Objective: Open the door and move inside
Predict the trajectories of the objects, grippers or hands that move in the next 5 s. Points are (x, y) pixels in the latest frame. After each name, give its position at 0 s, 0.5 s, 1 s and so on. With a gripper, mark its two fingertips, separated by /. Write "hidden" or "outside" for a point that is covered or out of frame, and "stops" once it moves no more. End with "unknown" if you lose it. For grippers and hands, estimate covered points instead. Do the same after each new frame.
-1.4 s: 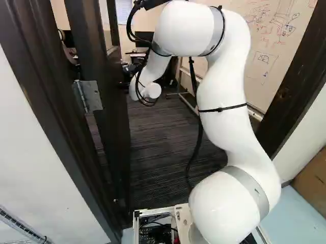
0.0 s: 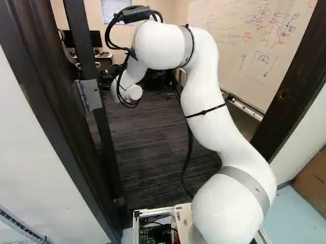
robot's right gripper: (100, 84)/(117, 78) (94, 84)/(111, 78) (95, 84)/(113, 78) (102, 84)/(120, 78) (110, 84)/(127, 78) (118, 83)/(134, 79) (126, 83)/(143, 79) (134, 83)/(152, 81) (143, 84)/(161, 82) (152, 85)/(171, 84) (161, 86)/(180, 86)

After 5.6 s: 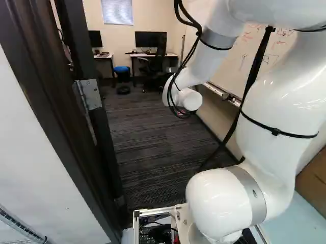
dark wooden door: (90, 96) (90, 96) (90, 96) (90, 96) (90, 96) (90, 96) (87, 98) (80, 103) (70, 111) (59, 118) (46, 135)
robot's right gripper: (162, 87)/(181, 87) (163, 91)/(183, 91) (166, 99)/(187, 98) (168, 106)/(189, 105) (169, 110)/(191, 109) stops

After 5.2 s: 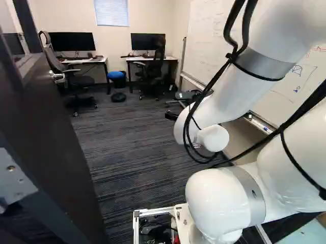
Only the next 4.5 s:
dark wooden door: (41, 145) (33, 154) (31, 168) (28, 183) (28, 190) (30, 188) (30, 191) (25, 209) (19, 224) hidden

